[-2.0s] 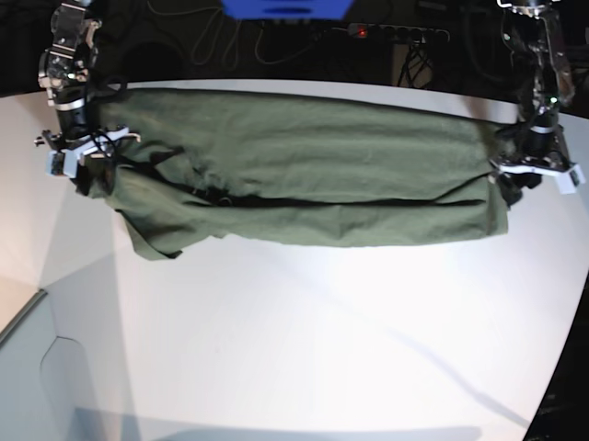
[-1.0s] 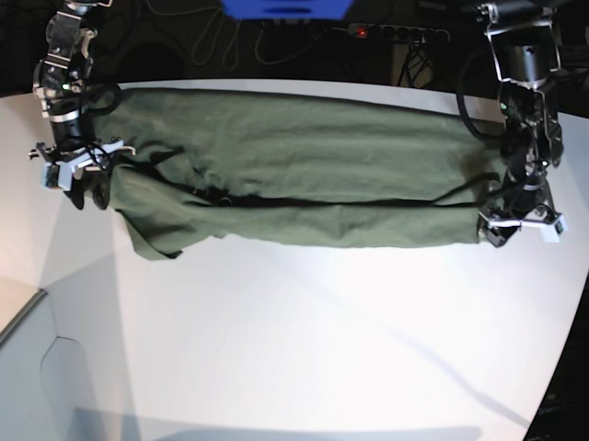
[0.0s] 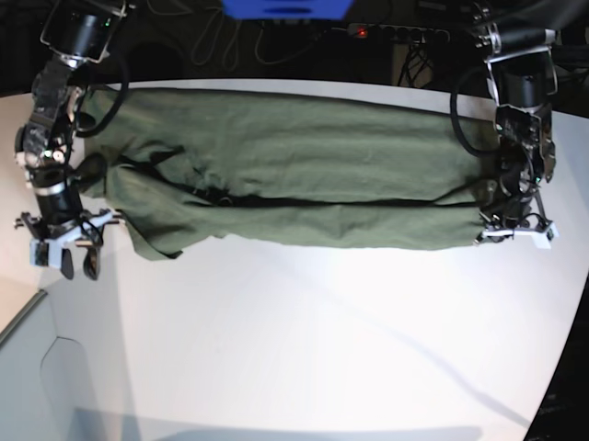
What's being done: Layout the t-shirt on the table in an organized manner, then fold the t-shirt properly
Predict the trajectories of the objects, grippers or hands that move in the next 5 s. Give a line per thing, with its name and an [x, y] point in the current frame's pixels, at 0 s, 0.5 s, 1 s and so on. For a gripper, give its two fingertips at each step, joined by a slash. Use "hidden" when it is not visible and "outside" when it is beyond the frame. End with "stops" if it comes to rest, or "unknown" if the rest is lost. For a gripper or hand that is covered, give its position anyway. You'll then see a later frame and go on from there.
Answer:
green t-shirt: [291, 172] [293, 175] [293, 175] [293, 180] [293, 185] [294, 190] [292, 177] [290, 166] stops
robot's left gripper: [496, 236]/[495, 238] [502, 256]/[501, 257] [501, 255]/[500, 256] [501, 256]/[501, 257] [498, 308]/[497, 309] [499, 292]/[498, 293] [516, 264]/[515, 265] [524, 248]/[523, 249] [522, 235]/[521, 235] [524, 198]/[507, 210] [533, 210]/[511, 223]
robot's right gripper: [96, 275]/[75, 275] [145, 267]/[118, 278] [158, 240]/[133, 252] [153, 252]/[152, 253] [145, 320]/[143, 321] [140, 268]/[138, 268] [150, 220]/[148, 221] [143, 173]/[141, 174] [148, 152]/[146, 153] stops

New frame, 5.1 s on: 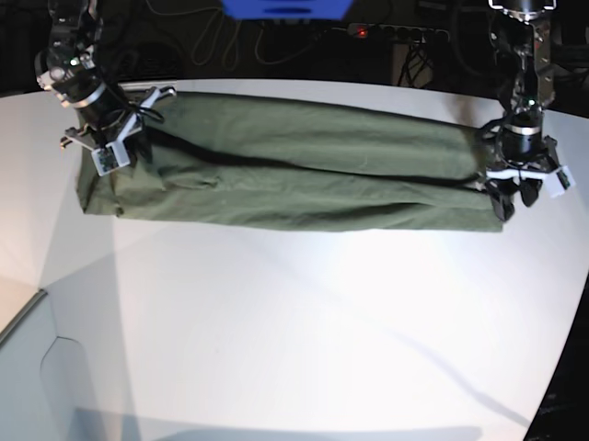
green t-shirt: [288, 164] [288, 164] [288, 164] [288, 164] [285, 164] [268, 164] [241, 164] [232, 163] stops
robot's left gripper: [527, 203]/[505, 216] [546, 178]/[528, 194] [518, 182]/[499, 197] [519, 177]/[501, 192] [495, 183]/[492, 185] [451, 226]/[447, 227] [280, 197]/[275, 196] [254, 181]/[250, 179] [243, 171]/[218, 156] [223, 153]/[199, 135] [346, 230]/[318, 218]
robot's right gripper: [148, 157]/[146, 158] [152, 144]/[150, 144] [152, 144]/[150, 144] [152, 143]/[151, 144] [152, 150]/[150, 150] [155, 154]/[153, 155] [155, 154]/[153, 155] [154, 160]/[152, 161] [131, 189]/[105, 195] [126, 179]/[98, 182] [98, 177]/[70, 175]

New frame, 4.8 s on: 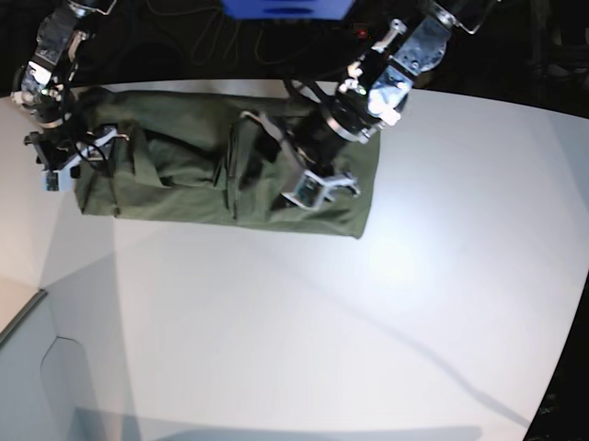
green t-shirt: [232, 163] [232, 163] [232, 163] [230, 170] [262, 172] [291, 173] [304, 173] [322, 171] stops
robot's left gripper: [272, 199]/[245, 181] [422, 245]/[394, 241] [433, 209]/[407, 209] [432, 208]/[405, 208] [429, 204]/[403, 204] [428, 201]/[402, 201] [428, 201]/[402, 201] [425, 201]/[399, 200] [428, 200]/[402, 199] [475, 186]/[449, 189] [529, 201]/[505, 208]
robot's right gripper: [110, 176]/[82, 175] [110, 162]/[84, 159] [109, 164]/[100, 163] [103, 196]/[100, 196] [219, 212]/[215, 214] [318, 195]/[314, 197] [343, 202]/[340, 205] [383, 194]/[380, 197] [391, 180]/[383, 192] [359, 201]/[332, 227] [342, 134]/[318, 157]

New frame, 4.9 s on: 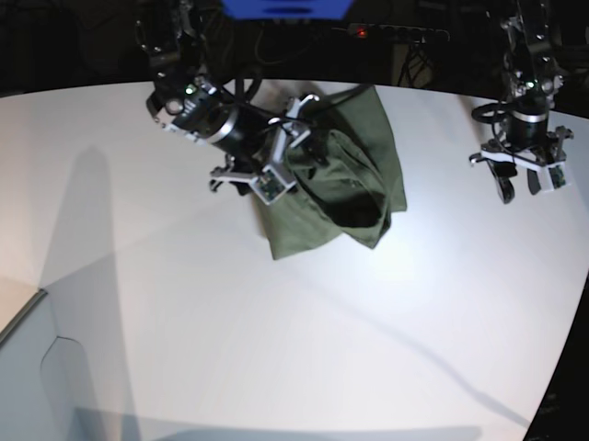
green t-shirt: [322, 170] [322, 170] [322, 170] [322, 170] [321, 170] [327, 171] [340, 170] stops
robot's left gripper: [529, 192]/[504, 199] [531, 211]/[507, 219] [485, 230]/[461, 238] [405, 214]/[379, 216] [380, 224]/[363, 226] [407, 216]/[405, 217] [431, 183]/[429, 184] [445, 161]/[416, 173] [355, 127]/[318, 126] [341, 123]/[310, 122] [328, 121]/[327, 121]
robot's right gripper: [323, 163]/[296, 186] [389, 91]/[371, 119] [323, 156]/[298, 181] [276, 175]/[248, 195] [276, 168]/[248, 188] [273, 169]/[245, 189] [276, 169]/[248, 189] [276, 176]/[248, 197] [274, 189]/[246, 209] stops

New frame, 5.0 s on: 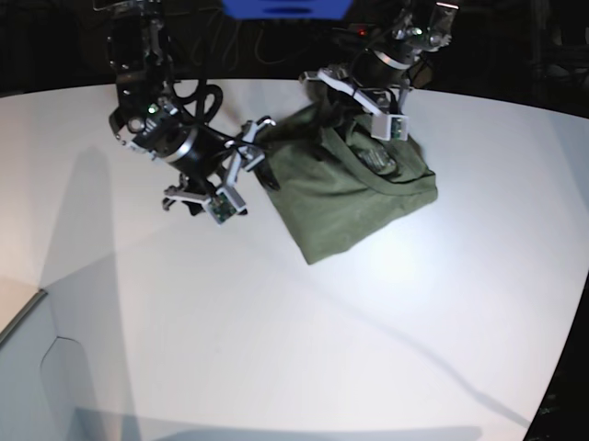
green t-shirt: [341, 172] [344, 165] [348, 158] [350, 156] [350, 156] [350, 156] [348, 159] [344, 168] [287, 193] [249, 176] [239, 173]
robot's left gripper: [328, 121]/[327, 121] [362, 111]/[362, 111] [386, 91]/[385, 92] [410, 93]/[386, 98] [435, 117]/[410, 123] [444, 129]/[412, 140] [428, 138]/[396, 152] [400, 166]/[395, 168] [323, 237]/[318, 233] [229, 213]/[229, 207] [246, 225]/[246, 219]
robot's right gripper: [274, 188]/[246, 208] [269, 187]/[241, 208] [276, 192]/[248, 213] [275, 190]/[248, 211] [272, 194]/[244, 214] [269, 195]/[241, 215] [268, 195]/[240, 215] [234, 211]/[204, 227] [152, 229]/[122, 237] [113, 220]/[84, 222] [114, 220]/[85, 222]

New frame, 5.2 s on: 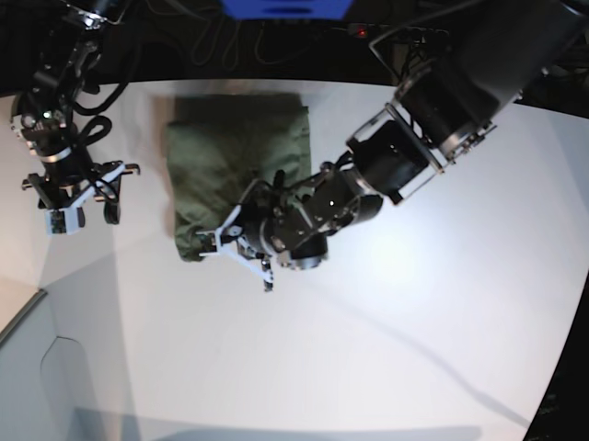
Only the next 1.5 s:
robot's left gripper: [247, 225]/[246, 219] [229, 294]/[227, 256] [461, 267]/[449, 257] [482, 36]/[482, 36]
robot's right gripper: [116, 220]/[86, 222] [114, 222]/[84, 224] [61, 124]/[54, 123] [139, 11]/[138, 10]

